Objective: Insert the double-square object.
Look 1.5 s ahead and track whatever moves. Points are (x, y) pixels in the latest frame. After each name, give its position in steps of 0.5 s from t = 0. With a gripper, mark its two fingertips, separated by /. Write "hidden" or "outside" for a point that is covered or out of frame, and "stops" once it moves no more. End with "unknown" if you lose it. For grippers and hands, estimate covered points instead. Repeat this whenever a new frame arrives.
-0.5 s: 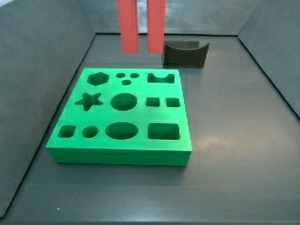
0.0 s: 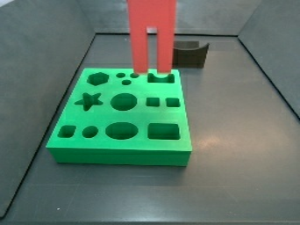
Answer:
red double-square peg: (152, 22) (161, 49) (162, 57) (167, 65)
robot gripper: outside (137, 43)/(186, 42) (139, 50)/(186, 50) (144, 59)/(190, 59)

